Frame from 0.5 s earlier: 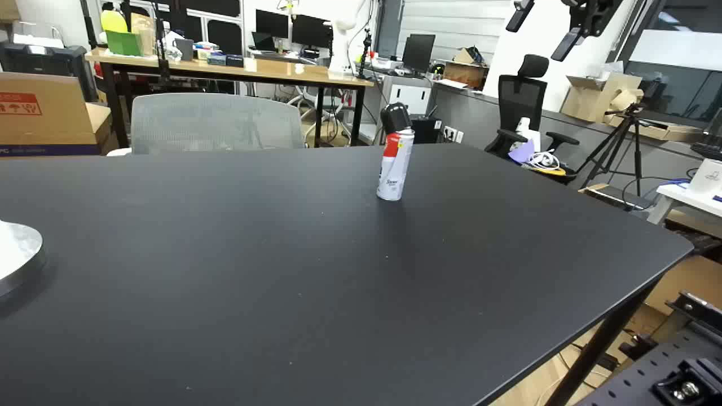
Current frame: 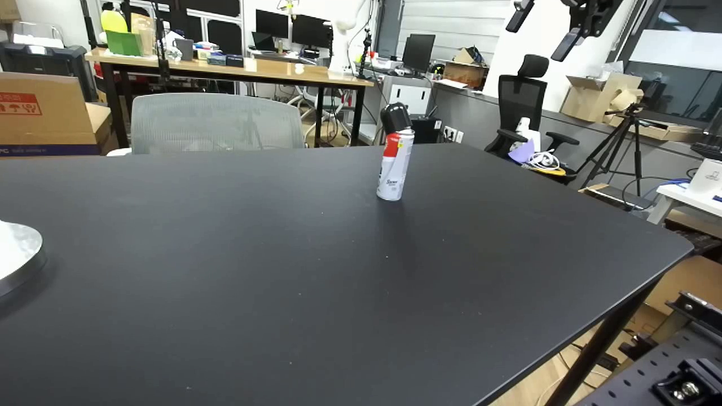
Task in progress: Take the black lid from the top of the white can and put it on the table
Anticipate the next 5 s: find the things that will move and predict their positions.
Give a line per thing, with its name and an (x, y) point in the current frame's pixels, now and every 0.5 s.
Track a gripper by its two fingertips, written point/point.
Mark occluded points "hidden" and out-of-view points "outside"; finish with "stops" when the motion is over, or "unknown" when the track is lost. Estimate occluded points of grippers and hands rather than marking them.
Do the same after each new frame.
black lid: (396, 118) (396, 118) (396, 118) (396, 118) (396, 118) (396, 118) (395, 119) (395, 111) (398, 84) (407, 77) (436, 113)
black robot gripper: (511, 30)/(556, 60) (480, 48)/(524, 69) (450, 66)/(492, 78) (417, 83)/(455, 87) (393, 97)/(426, 98) (388, 105)/(421, 106) (382, 114)/(407, 112) (380, 105)/(401, 104) (382, 76)/(405, 77) (393, 67)/(420, 70) (424, 101)/(451, 104)

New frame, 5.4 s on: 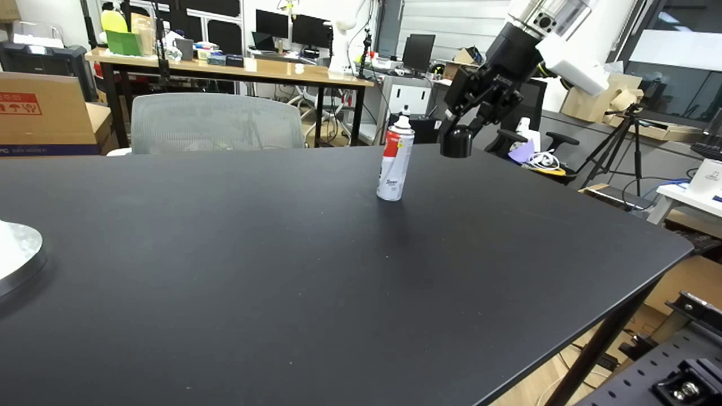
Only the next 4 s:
black lid: (456, 141) (457, 155) (457, 162) (458, 166) (459, 173) (459, 184) (452, 190) stops
black robot gripper: (443, 131)/(468, 135) (445, 145)/(468, 151) (446, 152)/(468, 158) (447, 155)/(468, 162) (448, 162)/(468, 169) (449, 174)/(468, 181) (444, 175)/(465, 183) (444, 168)/(471, 176) (449, 157)/(481, 164)

